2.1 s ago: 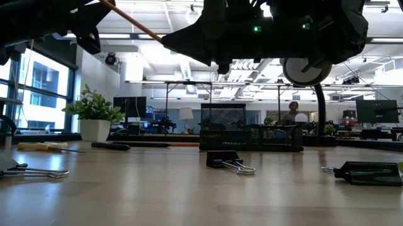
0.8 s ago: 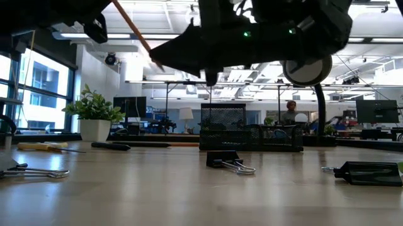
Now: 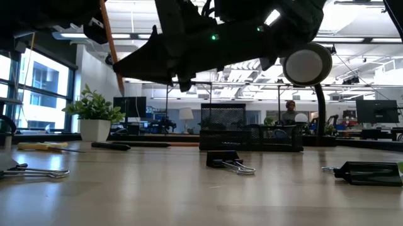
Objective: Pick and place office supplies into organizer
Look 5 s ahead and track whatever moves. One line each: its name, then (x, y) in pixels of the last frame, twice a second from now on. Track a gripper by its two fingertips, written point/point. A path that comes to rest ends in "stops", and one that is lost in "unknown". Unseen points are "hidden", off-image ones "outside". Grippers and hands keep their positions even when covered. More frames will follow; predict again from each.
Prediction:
orange pencil: (110, 39) (105, 60) (105, 60) (101, 57) (98, 56) (96, 56) (95, 56) (96, 56) (95, 60) (96, 62) (106, 64)
robot's left gripper: outside outside outside outside outside outside outside outside outside outside (111, 5)/outside
robot's right gripper: (115, 69)/(118, 72) (110, 42)/(117, 51) (95, 25)/(106, 38) (92, 26)/(100, 36) (95, 30)/(98, 35) (97, 35)/(97, 36) (95, 34)/(102, 42) (88, 33)/(97, 44) (89, 28)/(90, 29) (92, 34)/(92, 34) (104, 47)/(104, 47)

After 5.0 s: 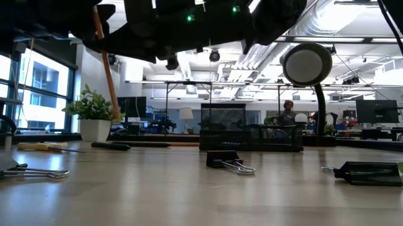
orange pencil: (106, 64) (118, 69) (157, 55) (201, 51) (225, 63) (221, 74) (222, 86) (221, 97) (217, 107) (215, 116) (215, 116)
robot's left gripper: (111, 5)/outside (104, 4)/outside outside outside (95, 2)/outside (96, 4)/outside (96, 5)/outside (96, 6)/outside (96, 6)/outside (96, 6)/outside outside
robot's right gripper: (104, 47)/(104, 47) (112, 53)/(112, 53) (152, 44)/(152, 44) (193, 36)/(193, 36) (220, 52)/(220, 52) (216, 65)/(216, 65) (217, 77)/(217, 77) (216, 86)/(216, 86) (213, 81)/(219, 82) (183, 58)/(188, 61) (127, 98)/(136, 98)

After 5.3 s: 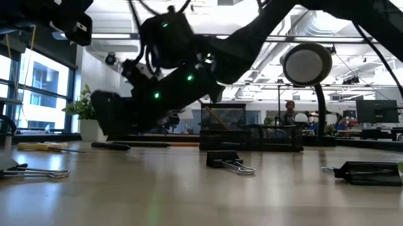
black click pen: (111, 146) (114, 146) (109, 146) (129, 120) (158, 86) (186, 54) (164, 24) (149, 20) (139, 22) (129, 24) (130, 31)
robot's left gripper: outside outside outside (92, 3)/outside (92, 4)/outside (94, 4)/outside (109, 7)/outside (116, 3)/outside outside (114, 7)/(113, 6) (113, 12)/(113, 11)
robot's right gripper: (105, 131)/(117, 130) (113, 149)/(124, 148) (124, 153)/(126, 153) (138, 128)/(140, 127) (167, 89)/(168, 89) (197, 60)/(197, 61) (174, 30)/(175, 31) (151, 22)/(152, 23) (149, 26)/(150, 27) (147, 45)/(148, 46) (145, 52)/(146, 53)

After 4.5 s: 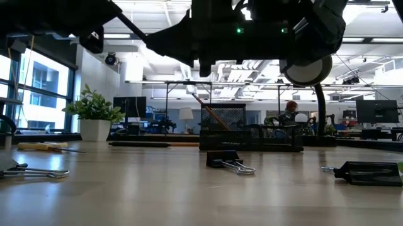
black click pen: (129, 24) (130, 31) (123, 38) (119, 44) (117, 52) (117, 59) (124, 61) (154, 48) (181, 60) (207, 80) (217, 99)
robot's left gripper: (114, 7)/(113, 6) (113, 12)/(113, 11) (105, 13)/(105, 13) (102, 21)/(102, 21) (104, 30)/(104, 30) (104, 34)/(104, 34) (116, 43)/(107, 38) (111, 41)/(101, 33) (109, 31)/(98, 20) (115, 33)/(104, 23) (117, 31)/(105, 20)
robot's right gripper: (147, 45)/(148, 46) (145, 52)/(146, 53) (143, 59)/(147, 67) (141, 53)/(145, 63) (96, 59)/(104, 67) (101, 63)/(104, 66) (110, 65)/(111, 65) (145, 56)/(147, 56) (205, 64)/(206, 65) (212, 85)/(213, 85) (212, 93)/(216, 94)

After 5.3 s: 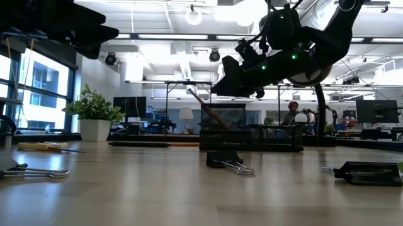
yellow-handled scissors: (49, 148) (49, 148) (49, 148) (49, 148) (49, 148) (49, 148) (49, 148) (64, 148) (82, 148) (103, 148) (120, 151)
robot's left gripper: (117, 31)/(105, 20) (112, 27)/(97, 15) (113, 24)/(97, 11) (115, 28)/(101, 17) (117, 31)/(105, 20) (108, 29)/(95, 16) (104, 28)/(90, 15) stops
robot's right gripper: (210, 90)/(216, 93) (200, 64)/(205, 68) (197, 52)/(200, 60) (201, 55)/(204, 63) (190, 57)/(195, 65) (106, 83)/(118, 87) (59, 132)/(75, 132) (77, 152)/(86, 151) (89, 148)/(92, 147) (138, 161)/(141, 160) (159, 158)/(162, 156)

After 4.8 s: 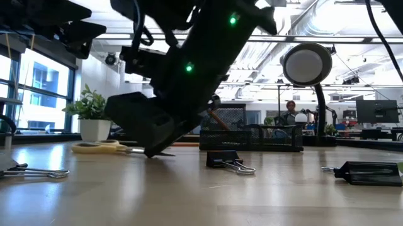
yellow-handled scissors: (119, 149) (120, 153) (116, 153) (106, 153) (107, 148) (114, 146) (115, 153) (115, 153) (115, 153) (116, 152) (127, 152)
robot's left gripper: (104, 28)/(91, 15) (104, 28)/(91, 14) (104, 28)/(91, 14) (104, 28)/(90, 14) (104, 28)/(90, 14) (103, 28)/(89, 15) (103, 26)/(89, 12) (95, 17)/(79, 2) stops
robot's right gripper: (153, 156)/(156, 154) (155, 157)/(162, 153) (125, 139)/(143, 133) (108, 158)/(121, 153) (101, 162)/(106, 161) (134, 125)/(135, 125) (107, 105)/(110, 105) (74, 120)/(84, 120) (59, 128)/(65, 128) (68, 152)/(76, 150) (92, 170)/(97, 167)

